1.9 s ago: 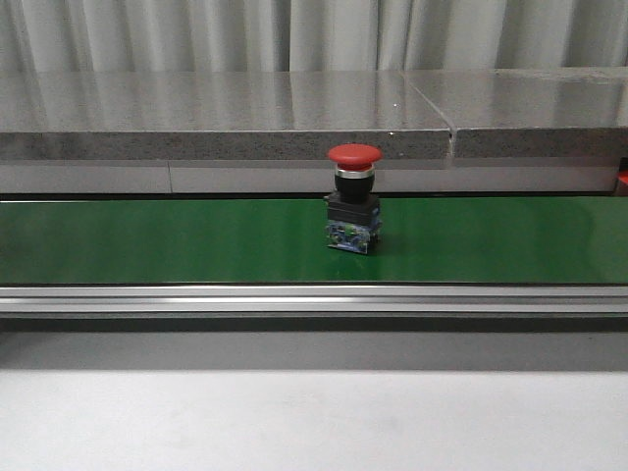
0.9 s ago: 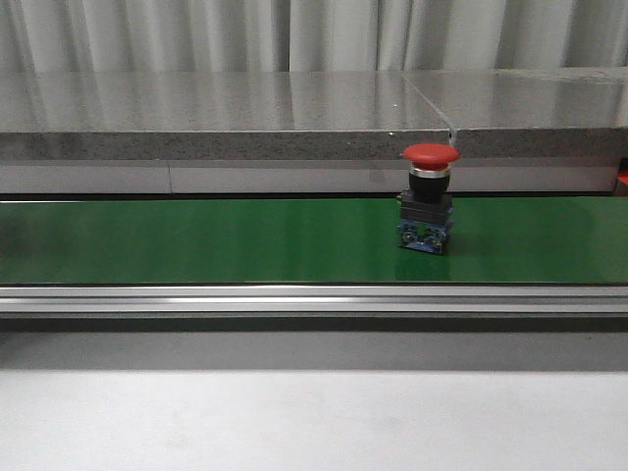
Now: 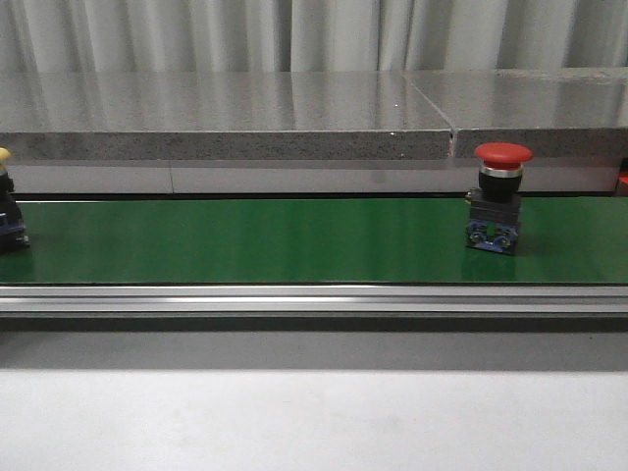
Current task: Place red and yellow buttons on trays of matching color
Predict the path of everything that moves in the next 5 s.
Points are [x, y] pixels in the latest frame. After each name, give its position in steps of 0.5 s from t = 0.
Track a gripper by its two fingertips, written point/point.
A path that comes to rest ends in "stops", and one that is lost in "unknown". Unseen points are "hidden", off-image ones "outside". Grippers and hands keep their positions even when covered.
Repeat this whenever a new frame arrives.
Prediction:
red mushroom button: [498, 199] [540, 199] [578, 198] [612, 201] [626, 211] hidden hidden hidden hidden hidden hidden
yellow mushroom button: [2, 203] [32, 201] [66, 201] [103, 201] [140, 200] [178, 200] [216, 200] [254, 200] [291, 200] [326, 200] [362, 199]

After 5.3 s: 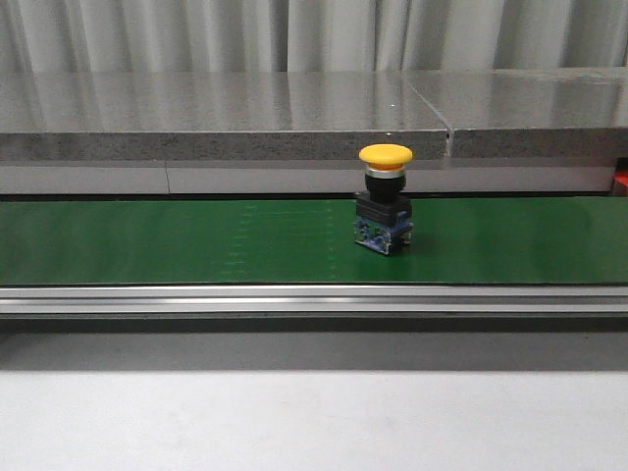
yellow mushroom button: [384, 199] [422, 199] [462, 199] [500, 199] [532, 198] [557, 197] hidden hidden hidden hidden hidden
robot's right gripper: outside outside outside [573, 171]/[622, 169] [528, 189]/[575, 183] [553, 171]/[584, 169] outside outside outside outside outside

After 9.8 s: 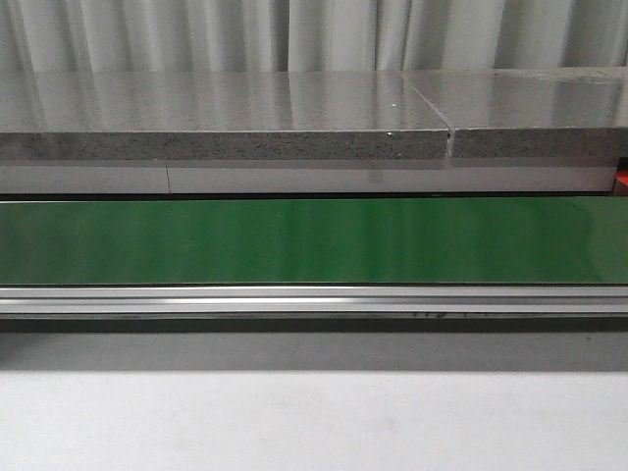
red mushroom button: hidden hidden hidden hidden hidden hidden hidden hidden hidden [25, 200] [66, 199]

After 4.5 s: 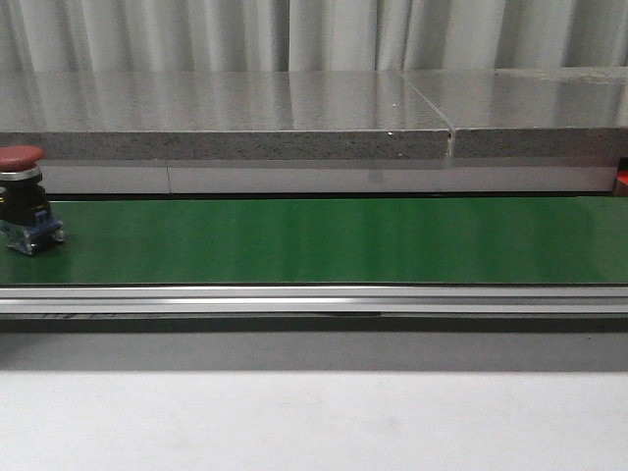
red mushroom button: [25, 200] [66, 199] [108, 198] [150, 197] [181, 198] [213, 198] [247, 198] [282, 198] [317, 198] [355, 198] [393, 198]
yellow mushroom button: hidden hidden hidden hidden hidden hidden hidden hidden [0, 207] [17, 200] [48, 199]
robot's left gripper: outside outside outside outside outside outside outside outside/[6, 119] outside outside outside

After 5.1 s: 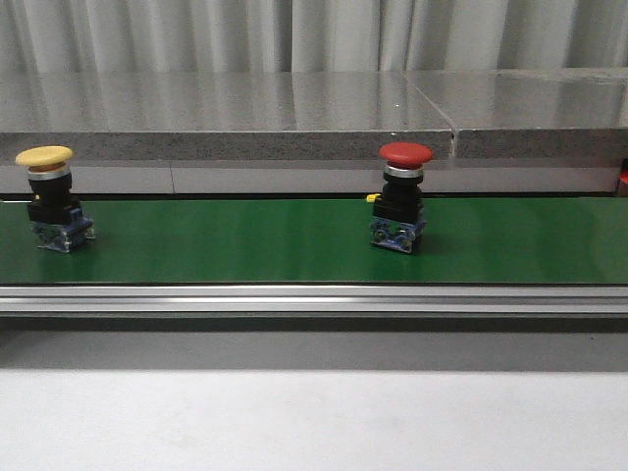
red mushroom button: [400, 198] [440, 198] [480, 197] [517, 197] [559, 145] hidden hidden hidden hidden hidden hidden
yellow mushroom button: [55, 199] [92, 199] [130, 198] [165, 198] [199, 198] [233, 198] [271, 198] [309, 197] [348, 197] [384, 197] [420, 197]
robot's right gripper: outside outside [611, 150]/outside [510, 171]/[568, 167] [529, 146]/[559, 148] outside outside outside outside outside outside

